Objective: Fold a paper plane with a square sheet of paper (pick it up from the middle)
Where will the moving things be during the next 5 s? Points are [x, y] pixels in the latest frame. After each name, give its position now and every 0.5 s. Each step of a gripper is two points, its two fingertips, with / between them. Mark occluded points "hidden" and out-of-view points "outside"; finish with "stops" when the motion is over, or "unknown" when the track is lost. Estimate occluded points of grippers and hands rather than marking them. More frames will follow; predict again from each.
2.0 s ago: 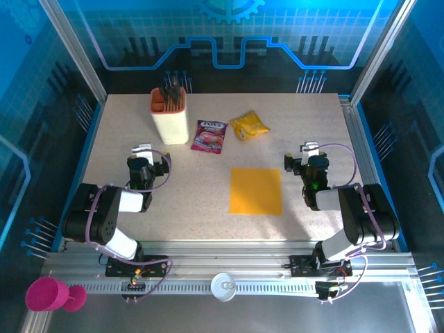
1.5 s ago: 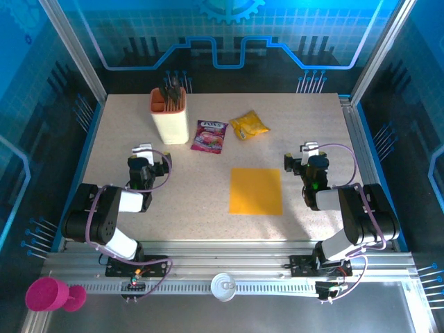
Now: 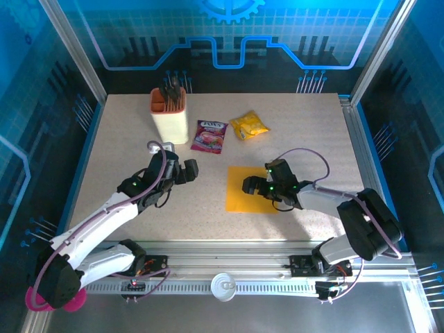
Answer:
orange square paper sheet: [252, 189] [228, 184] [216, 187] [216, 187] [216, 187] [216, 187] [216, 187] [216, 187] [216, 187] [216, 187] [219, 183]
robot's left gripper: [167, 169]/[192, 165] [167, 169]/[191, 165] [176, 174]/[200, 170] [199, 182]/[223, 182] [204, 183]/[227, 184] [204, 184]/[228, 186] [204, 185]/[226, 188] [206, 185]/[222, 188] [206, 180]/[227, 182] [206, 183]/[228, 185] [206, 185]/[226, 187]
robot's right gripper: [246, 186]/[265, 191] [222, 182]/[241, 186] [222, 177]/[243, 182] [257, 178]/[281, 180] [262, 192]/[285, 194] [259, 193]/[281, 195] [261, 193]/[283, 195] stops

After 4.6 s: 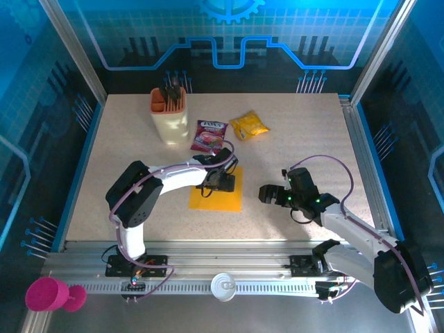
orange square paper sheet: [216, 187] [220, 182] [224, 177] [226, 178] [227, 184] [227, 190] [226, 190] stops
robot's left gripper: [206, 184]/[227, 186] [206, 185]/[225, 187] [215, 182]/[222, 182] [230, 178]/[236, 178] [223, 188]/[233, 186] [213, 189]/[228, 188] [208, 184]/[224, 182] [204, 185]/[219, 184] stops
robot's right gripper: [262, 192]/[283, 195] [265, 191]/[285, 194] [266, 190]/[287, 194] [266, 190]/[286, 194] [261, 193]/[280, 197] [253, 188]/[269, 192] [246, 184]/[259, 189] [237, 184]/[245, 187] [232, 183]/[238, 186] [230, 182]/[237, 185] [231, 183]/[233, 184]

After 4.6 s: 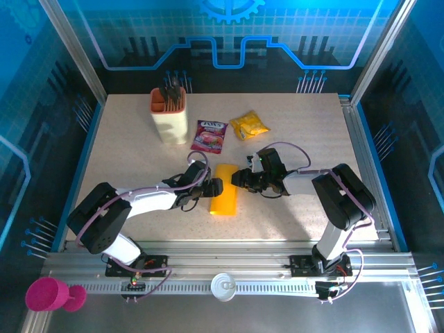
robot's right gripper: [230, 182]/[237, 185] [232, 183]/[233, 184] [231, 182]/[231, 182] [231, 184]/[231, 184] [231, 181]/[236, 183] [240, 176]/[245, 178] [239, 180]/[243, 181] [238, 182]/[242, 183] [237, 184]/[241, 185] [250, 172]/[253, 173] [238, 188]/[241, 189]

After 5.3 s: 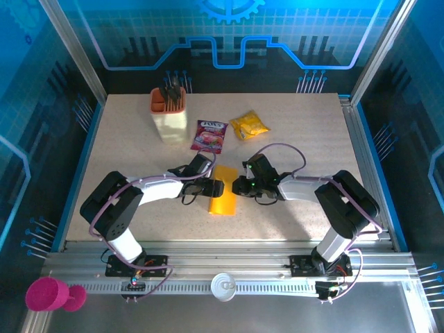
robot's left gripper: [203, 186]/[220, 190] [203, 186]/[220, 190] [204, 186]/[220, 190] [206, 187]/[224, 189] [219, 184]/[228, 185] [221, 186]/[225, 186] [217, 192]/[219, 192] [218, 178]/[221, 178] [216, 184]/[217, 184] [216, 177]/[217, 177] [217, 172]/[217, 172]

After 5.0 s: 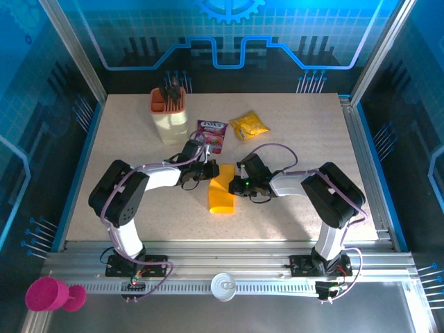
robot's left gripper: [218, 171]/[218, 171] [215, 174]/[215, 174] [218, 162]/[218, 162] [215, 169]/[215, 168] [220, 186]/[220, 186] [215, 200]/[215, 200] [213, 205]/[214, 205] [216, 165]/[217, 165] [214, 172]/[214, 172] [213, 179]/[213, 179] [214, 179]/[215, 179]

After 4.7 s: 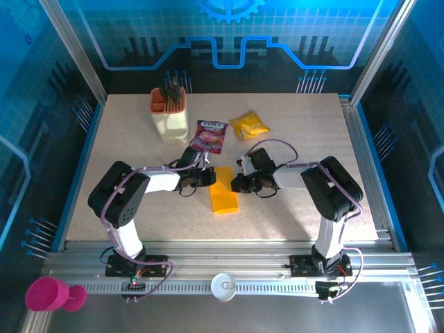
robot's left gripper: [214, 179]/[214, 179] [215, 179]/[215, 179] [215, 178]/[215, 178] [215, 177]/[215, 177] [216, 178]/[216, 178] [216, 178]/[216, 178] [216, 178]/[216, 178] [215, 176]/[215, 176] [213, 169]/[213, 169] [204, 154]/[204, 154] [217, 171]/[217, 171]
robot's right gripper: [232, 189]/[232, 189] [223, 191]/[223, 191] [212, 199]/[212, 199] [213, 201]/[213, 201] [214, 211]/[215, 211] [220, 208]/[220, 208] [212, 204]/[213, 204] [217, 206]/[218, 206] stops

